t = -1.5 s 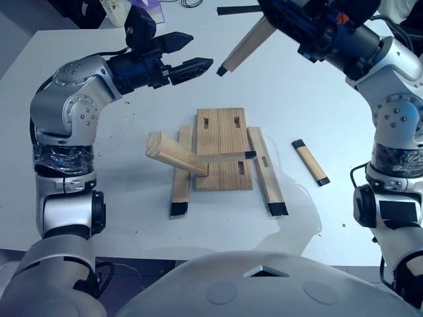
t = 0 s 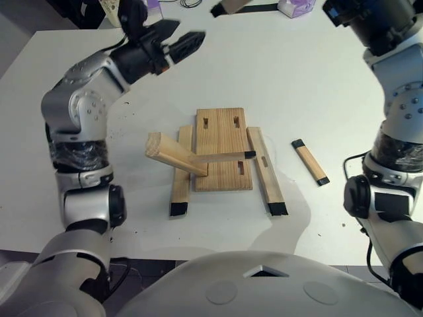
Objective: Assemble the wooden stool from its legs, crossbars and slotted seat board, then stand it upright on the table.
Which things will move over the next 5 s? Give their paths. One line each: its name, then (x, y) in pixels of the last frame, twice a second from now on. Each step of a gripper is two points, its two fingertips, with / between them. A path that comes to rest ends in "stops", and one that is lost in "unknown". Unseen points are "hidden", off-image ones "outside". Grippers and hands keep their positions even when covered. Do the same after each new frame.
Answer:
slotted wooden seat board: (223, 149) (223, 149) (223, 149) (225, 150) (228, 150) (229, 149) (228, 148) (228, 146) (226, 152) (224, 160) (223, 164)
wooden stool leg: (176, 155) (176, 155) (176, 155) (179, 156) (184, 156) (185, 153) (183, 147) (181, 142) (179, 155) (177, 172) (175, 180)
wooden stool leg: (239, 1) (259, 61) (278, 121) (285, 147) (284, 150) (281, 150) (277, 149) (274, 148) (273, 154) (274, 162) (274, 166)
short wooden crossbar: (223, 157) (223, 157) (223, 157) (226, 158) (232, 159) (232, 157) (229, 153) (226, 149) (226, 158) (226, 171) (225, 176)
left gripper: (180, 22)/(205, 34) (178, 73)/(194, 91) (176, 124)/(183, 149) (182, 145)/(185, 175) (193, 147)/(196, 179) (195, 148)/(197, 176) (191, 147)/(193, 168) (187, 147)/(188, 160) (198, 131)/(198, 147) (214, 113)/(212, 134) (229, 123)/(226, 142)
right gripper: outside outside (259, 135)/(258, 158) (259, 138)/(258, 161) (259, 143)/(259, 164) (257, 144)/(258, 165) (254, 142)/(254, 163) (250, 140)/(251, 162) (249, 148)/(250, 170) (248, 157)/(250, 180) (247, 161)/(250, 184)

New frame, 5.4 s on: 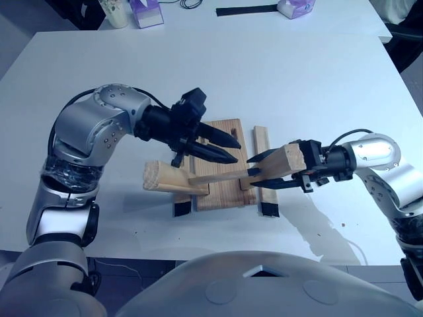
slotted wooden seat board: (223, 164) (223, 164) (222, 164) (221, 162) (231, 159) (233, 157) (234, 154) (234, 151) (244, 150) (240, 149) (238, 149)
wooden stool leg: (174, 180) (174, 179) (174, 181) (172, 178) (184, 166) (188, 161) (191, 156) (191, 150) (193, 151) (197, 148) (198, 147)
wooden stool leg: (274, 166) (273, 166) (272, 166) (270, 164) (280, 162) (282, 159) (282, 156) (279, 151) (284, 147) (286, 149) (286, 149)
wooden stool leg: (266, 171) (266, 171) (266, 171) (265, 171) (268, 172) (269, 171) (270, 171) (270, 171) (282, 172) (286, 172) (286, 172)
short wooden crossbar: (225, 176) (224, 176) (224, 177) (222, 175) (232, 170) (234, 166) (236, 163) (234, 157) (238, 157) (241, 155) (241, 155)
left gripper: (241, 147)/(238, 160) (250, 164)/(246, 179) (250, 172)/(245, 183) (231, 35)/(233, 54) (165, 141)/(167, 172) (176, 149)/(177, 169) (185, 155)/(185, 165) (187, 149)/(187, 159) (197, 143)/(194, 160) (189, 123)/(195, 155) (184, 134)/(191, 161)
right gripper: (247, 161)/(250, 184) (246, 161)/(249, 184) (245, 162)/(248, 184) (244, 159)/(247, 182) (255, 156)/(256, 178) (257, 153)/(257, 174) (257, 150)/(257, 171) (255, 145)/(255, 166) (249, 138)/(249, 166) (261, 139)/(261, 168) (281, 146)/(276, 174)

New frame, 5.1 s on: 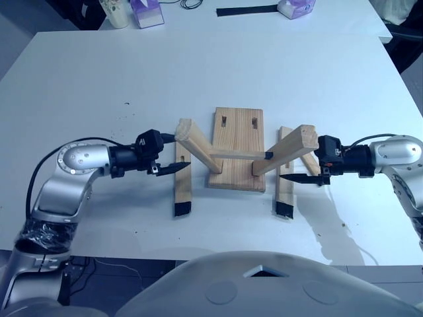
slotted wooden seat board: (238, 149) (238, 149) (238, 149) (238, 149) (238, 150) (237, 152) (229, 156) (221, 160) (220, 160) (214, 160) (210, 158)
wooden stool leg: (198, 147) (198, 147) (198, 147) (198, 147) (201, 150) (214, 159) (245, 169) (262, 171) (260, 170) (258, 165) (260, 154)
wooden stool leg: (286, 149) (286, 149) (286, 149) (286, 149) (289, 150) (294, 141) (291, 121) (279, 109) (276, 108) (266, 103) (252, 95)
wooden stool leg: (184, 170) (180, 168) (172, 163) (163, 158) (162, 159) (161, 159) (161, 159) (161, 159) (160, 159) (157, 160) (155, 159)
wooden stool leg: (286, 172) (291, 169) (298, 166) (305, 164) stops
short wooden crossbar: (241, 155) (241, 155) (241, 155) (241, 155) (243, 157) (252, 156) (264, 149) (264, 143) (262, 141) (256, 137) (249, 129)
left gripper: (183, 137)/(190, 163) (180, 143)/(188, 166) (173, 145)/(182, 166) (164, 140)/(174, 161) (194, 132)/(204, 155) (219, 132)/(225, 157) (232, 139)/(238, 166) (225, 120)/(235, 144) (211, 94)/(217, 118) (219, 104)/(221, 127) (214, 106)/(216, 129)
right gripper: (286, 148)/(280, 176) (294, 151)/(287, 175) (303, 152)/(295, 173) (309, 152)/(303, 173) (287, 175)/(286, 200) (274, 184)/(274, 210) (274, 169)/(270, 192) (276, 166)/(272, 190) (271, 184)/(267, 208) (260, 181)/(252, 203) (264, 163)/(253, 183)

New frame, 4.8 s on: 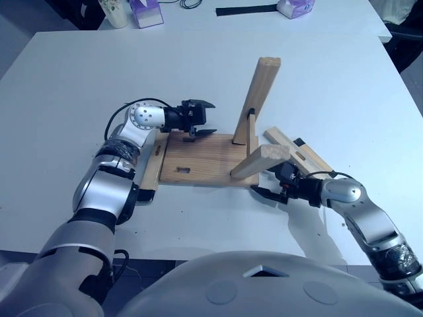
slotted wooden seat board: (210, 160) (209, 155) (208, 151) (208, 148) (208, 145) (208, 144) (209, 147) (208, 147) (218, 157) (229, 166) (232, 165)
wooden stool leg: (260, 162) (261, 143) (263, 125) (261, 125) (259, 125) (259, 125) (262, 124) (260, 124) (276, 115) (282, 103) (269, 95)
wooden stool leg: (257, 99) (245, 88) (233, 77) (235, 77) (236, 76) (237, 76) (237, 76) (235, 76) (226, 81) (214, 89) (200, 94)
short wooden crossbar: (251, 134) (247, 122) (243, 109) (243, 108) (243, 107) (243, 107) (243, 108) (242, 107) (247, 107) (246, 107) (233, 106)
left gripper: (215, 107)/(217, 130) (211, 105)/(214, 128) (208, 103)/(211, 127) (207, 109)/(210, 133) (207, 115)/(208, 139) (207, 116)/(209, 139) (208, 108)/(212, 131) (194, 100)/(190, 122) (194, 126)/(191, 149) (201, 151)/(198, 176) (202, 158)/(201, 184)
right gripper: (262, 167)/(251, 187) (267, 157)/(256, 177) (272, 146)/(262, 168) (266, 149)/(255, 170) (259, 153)/(248, 172) (257, 155)/(245, 174) (259, 157)/(247, 176) (249, 170)/(241, 192) (252, 168)/(242, 188) (265, 160)/(255, 179) (271, 153)/(262, 173)

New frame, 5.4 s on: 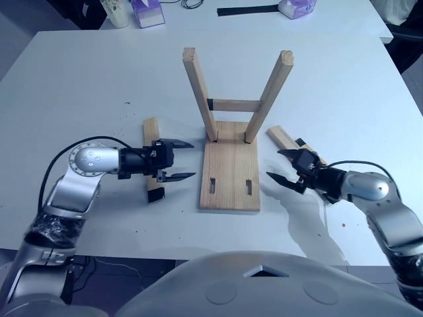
short wooden crossbar: (316, 158) (316, 158) (317, 158) (318, 154) (319, 138) (288, 115) (250, 91) (243, 102) (237, 112) (231, 110) (211, 106)
left gripper: (194, 147)/(196, 174) (152, 117)/(169, 141) (163, 117)/(181, 137) (163, 110)/(183, 129) (154, 87)/(178, 102) (189, 78)/(213, 104) (235, 73)/(259, 112) (246, 89)/(260, 117) (257, 106)/(262, 123) (250, 101)/(254, 118) (226, 94)/(231, 110)
right gripper: (277, 152)/(266, 172) (335, 140)/(317, 157) (329, 155)/(316, 170) (330, 152)/(318, 163) (330, 142)/(321, 149) (304, 122)/(298, 134) (272, 100)/(269, 119) (265, 108)/(263, 127) (258, 117)/(256, 135) (257, 115)/(254, 136) (271, 107)/(266, 129)

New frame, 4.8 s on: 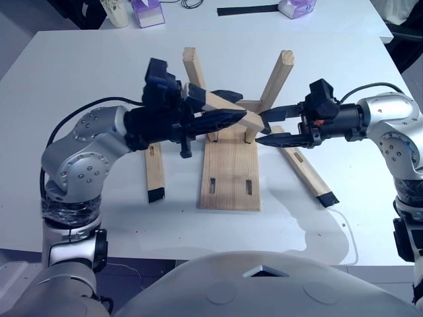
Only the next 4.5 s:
wooden stool leg: (153, 159) (153, 159) (153, 159) (153, 159) (154, 159) (154, 158) (157, 165) (159, 170) (172, 176) (175, 172)
short wooden crossbar: (226, 108) (188, 103) (143, 106) (129, 123) (133, 139) (135, 142) (140, 145) (145, 149) (153, 155) (156, 151)
left gripper: (243, 96)/(247, 113) (202, 91)/(209, 105) (156, 97)/(163, 109) (141, 116)/(146, 128) (144, 134)/(147, 145) (146, 137)/(148, 148) (153, 142)/(154, 153) (159, 147)/(159, 158) (167, 151)/(168, 162) (168, 147)/(170, 157)
right gripper: (259, 115)/(255, 140) (290, 95)/(284, 113) (308, 98)/(299, 115) (311, 104)/(300, 120) (306, 107)/(295, 122) (301, 108)/(290, 123) (297, 108)/(286, 124) (292, 110)/(282, 126) stops

